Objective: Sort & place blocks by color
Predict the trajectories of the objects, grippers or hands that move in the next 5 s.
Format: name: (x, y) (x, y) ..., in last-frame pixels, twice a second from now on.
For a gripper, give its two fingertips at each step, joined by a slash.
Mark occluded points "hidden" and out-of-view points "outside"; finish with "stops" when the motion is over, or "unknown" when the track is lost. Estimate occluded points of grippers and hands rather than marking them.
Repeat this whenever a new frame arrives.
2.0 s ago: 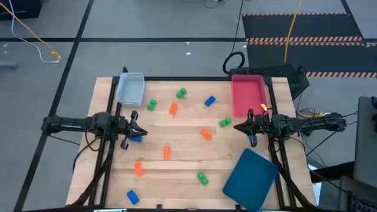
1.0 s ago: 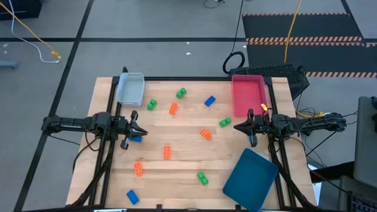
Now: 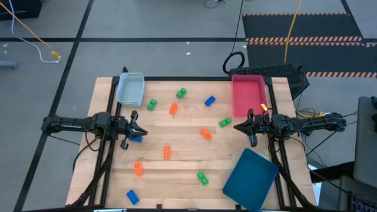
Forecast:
robot's left gripper: (148, 133)/(147, 135) (148, 133)/(147, 135) (148, 133)/(148, 134) (149, 124)/(149, 126) (149, 124)/(149, 126) (148, 122)/(148, 124) (147, 115)/(147, 116) (156, 100)/(158, 105) (179, 90)/(183, 100) (182, 93)/(186, 103) (182, 93)/(186, 103)
robot's right gripper: (233, 128)/(233, 128) (234, 123)/(234, 123) (233, 123)/(233, 123) (234, 121)/(234, 121) (233, 124)/(233, 120) (232, 123)/(234, 115) (233, 118)/(237, 109) (231, 109)/(237, 100) (235, 112)/(239, 103) (252, 129)/(259, 122) (249, 132)/(257, 126)

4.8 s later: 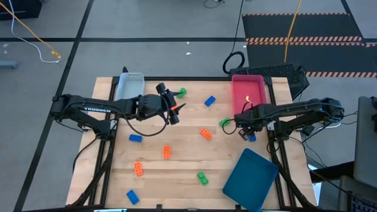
robot's right gripper: (251, 132)/(258, 126) (248, 133)/(256, 127) (249, 138)/(258, 132) (249, 137)/(255, 133) (249, 137)/(254, 133) (248, 137)/(253, 134) (241, 133)/(243, 129) (248, 155)/(250, 150) (255, 163)/(257, 158) (251, 162)/(255, 154) (228, 140)/(229, 131)

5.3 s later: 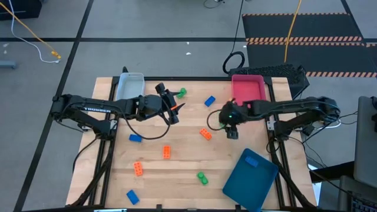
green block: (225, 122) hidden hidden hidden hidden hidden hidden hidden (240, 108) stops
robot's left gripper: (181, 93)/(185, 103) (175, 95)/(179, 105) (174, 96)/(177, 106) (174, 95)/(177, 105) (174, 95)/(177, 105) (174, 95)/(178, 105) (174, 95)/(178, 105) (173, 94)/(177, 104) (163, 91)/(170, 98) (167, 116)/(172, 123) (167, 120)/(174, 125)
robot's right gripper: (222, 128)/(222, 119) (225, 127)/(224, 118) (225, 126)/(223, 118) (225, 125)/(224, 121) (229, 102)/(230, 98) (243, 104)/(246, 100) (242, 104)/(246, 99) (233, 97)/(238, 90) (220, 90)/(225, 82) (221, 92)/(225, 84) (223, 91)/(227, 83)

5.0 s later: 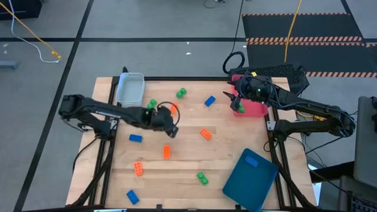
orange block: (173, 109) (173, 109) (173, 109) (173, 109) (174, 109) (175, 105) (175, 106) (171, 104) (160, 94) (128, 82) (129, 91)
robot's left gripper: (167, 120)/(174, 125) (168, 102)/(174, 107) (169, 103)/(176, 107) (171, 108)/(178, 112) (170, 107)/(176, 111) (173, 100)/(180, 104) (173, 100)/(180, 104) (172, 102)/(175, 105) (159, 90)/(161, 93) (128, 79)/(131, 81) (123, 85)/(130, 89)

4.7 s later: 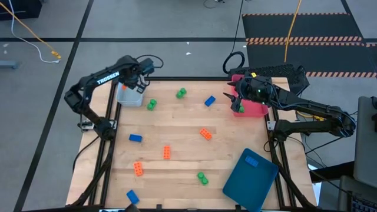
orange block: (126, 85) (131, 95) (131, 95) (131, 95) (131, 95) (131, 95) (131, 95) (131, 95) hidden hidden hidden
green block: (181, 93) (181, 93) (181, 93) (181, 93) (181, 93) (182, 93) (181, 92) (184, 92) (193, 91) (202, 90) (209, 94)
robot's left gripper: (124, 83)/(127, 85) (124, 84)/(134, 91) (149, 86)/(157, 93) (167, 89)/(173, 94) (174, 93)/(180, 97) (173, 91)/(179, 96) (175, 91)/(181, 96) (177, 92)/(183, 97) (181, 93)/(183, 96) (196, 86)/(199, 90) (209, 99)/(210, 104)
robot's right gripper: (224, 92)/(228, 84) (223, 92)/(227, 83) (224, 92)/(227, 83) (223, 92)/(227, 83) (224, 89)/(228, 81) (224, 87)/(229, 78) (224, 87)/(228, 78) (224, 87)/(228, 78) (223, 87)/(228, 78) (217, 95)/(219, 85) (217, 100)/(218, 90)

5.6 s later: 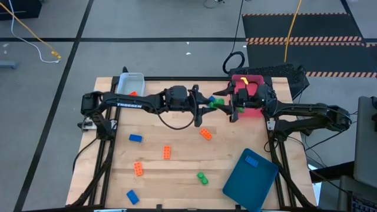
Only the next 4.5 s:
green block: (217, 103) (218, 101) (234, 84) hidden hidden hidden hidden hidden hidden hidden
green block: hidden hidden hidden hidden hidden hidden (152, 105) (154, 105) (164, 101) (196, 98)
robot's left gripper: (215, 104)/(216, 109) (215, 102)/(216, 109) (185, 89)/(189, 95) (167, 88)/(171, 93) (154, 95)/(158, 99) (148, 98)/(155, 103) (146, 101)/(155, 107) (151, 104)/(157, 108) (167, 98)/(170, 101) (204, 94)/(205, 99)
robot's right gripper: (213, 104)/(213, 94) (212, 103)/(212, 98) (229, 79)/(232, 76) (241, 75)/(246, 71) (236, 75)/(244, 70) (225, 80)/(231, 73) (225, 80)/(231, 72) (225, 80)/(231, 72) (223, 83)/(228, 74) (221, 90)/(223, 81)

